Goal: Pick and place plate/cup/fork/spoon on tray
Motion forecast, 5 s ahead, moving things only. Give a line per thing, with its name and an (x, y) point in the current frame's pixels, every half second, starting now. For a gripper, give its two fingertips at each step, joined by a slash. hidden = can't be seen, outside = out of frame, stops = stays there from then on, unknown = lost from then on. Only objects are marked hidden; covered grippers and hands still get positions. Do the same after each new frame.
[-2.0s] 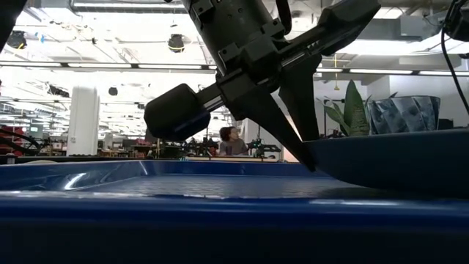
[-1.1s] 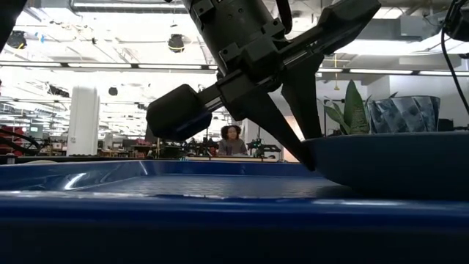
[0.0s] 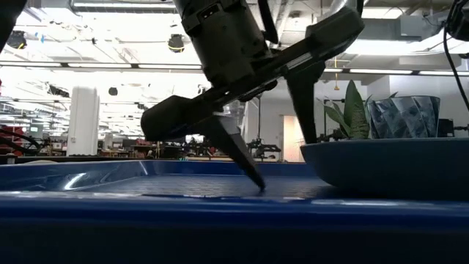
robot's left gripper: (268, 186)/(315, 167) (226, 135)/(266, 121) (205, 78)/(226, 72) (213, 91)/(228, 88) (236, 123)/(251, 118) (271, 148)/(287, 143) (274, 155)/(290, 152) (285, 136)/(299, 130) (226, 8)/(231, 3) outside outside
robot's right gripper: outside outside outside outside (438, 43)/(447, 77) (405, 54)/(421, 83) (400, 56)/(417, 84) (395, 57)/(408, 84) (310, 66)/(326, 84) (284, 147)/(303, 154) (279, 181)/(298, 182)

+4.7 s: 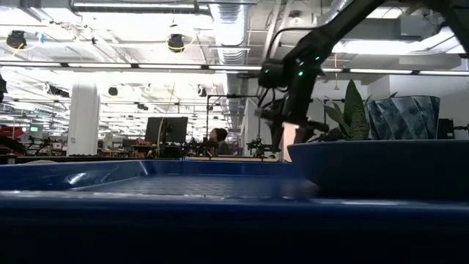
metal spoon: hidden hidden hidden (282, 140) (265, 134) (246, 138) stops
robot's left gripper: outside outside (157, 2)/outside (174, 58)/(185, 50) (190, 120)/(203, 102) (209, 130)/(223, 112) (218, 127)/(229, 112) (214, 127)/(224, 115) (215, 128)/(220, 121) (216, 126)/(220, 120) (217, 124)/(218, 124)
robot's right gripper: (274, 161)/(293, 165) (280, 187)/(298, 187) (289, 187)/(290, 187) (282, 160)/(282, 160) (260, 148)/(261, 148) (244, 150)/(246, 151) (240, 149)/(242, 149) stops

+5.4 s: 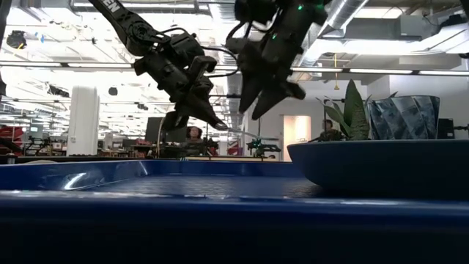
metal spoon: (243, 133) (237, 119) (242, 116) (215, 148) (220, 173) (222, 178) stops
robot's left gripper: (216, 123)/(216, 123) (218, 111)/(218, 111) (235, 92)/(235, 92) (227, 123)/(227, 123) (234, 144)/(234, 144) (231, 163)/(231, 163) (229, 167)/(229, 167) (229, 172)/(229, 170) (229, 175)/(230, 168) (223, 163)/(228, 143) (214, 138)/(221, 123)
robot's right gripper: (240, 126)/(252, 132) (305, 44)/(316, 60) (334, 4)/(342, 22) (351, 22)/(358, 37) (360, 20)/(365, 36) (362, 13)/(365, 30) stops

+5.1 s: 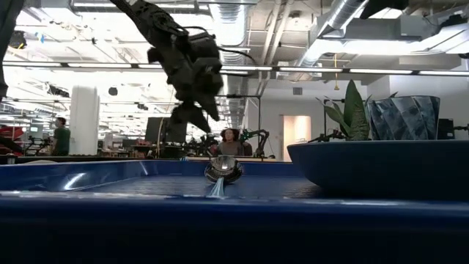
iridescent fork: hidden hidden hidden hidden hidden hidden hidden hidden hidden (195, 141) (198, 124)
robot's left gripper: (212, 133)/(219, 122) (182, 136)/(190, 134) (182, 155)/(188, 153) (183, 164)/(188, 162) (179, 167)/(183, 165) (180, 166)/(184, 164) (184, 164)/(186, 162) (187, 162)/(187, 162) (185, 159)/(185, 159) (191, 119)/(191, 119) (195, 100)/(195, 100)
robot's right gripper: (361, 15)/(364, 31) (352, 12)/(357, 29) (346, 20)/(354, 34) stops

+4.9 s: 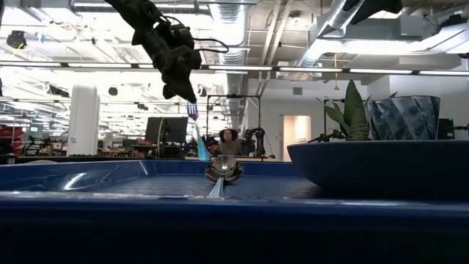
iridescent fork: (198, 131) (198, 97) (160, 89) (139, 135) (134, 162) (140, 171) (146, 174) (151, 180) stops
robot's left gripper: (194, 103)/(194, 103) (196, 76)/(196, 76) (191, 61)/(191, 61) (172, 102)/(172, 102) (167, 138)/(167, 138) (181, 148)/(181, 148) (182, 151)/(182, 149) (185, 154)/(184, 151) (214, 106)/(216, 101) outside outside
robot's right gripper: (346, 22)/(354, 36) (346, 23)/(353, 36) (346, 23)/(353, 36) (346, 23)/(353, 36) (346, 23)/(353, 36) (347, 23)/(353, 36) (347, 23)/(353, 36) (347, 23)/(353, 36) (342, 17)/(348, 31) outside outside

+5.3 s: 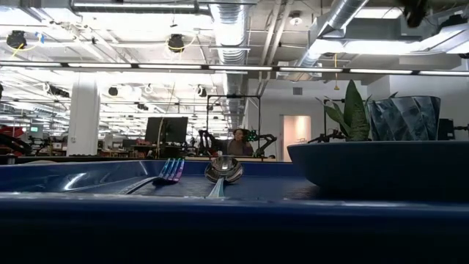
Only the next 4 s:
robot's left gripper: outside (130, 23)/(130, 17) (121, 43)/(120, 39) (127, 68)/(127, 64) stops
robot's right gripper: outside/(378, 2) (370, 12)/(364, 35) (370, 40)/(360, 62) (367, 51)/(358, 73) (365, 60)/(357, 80) (363, 82)/(358, 101) stops

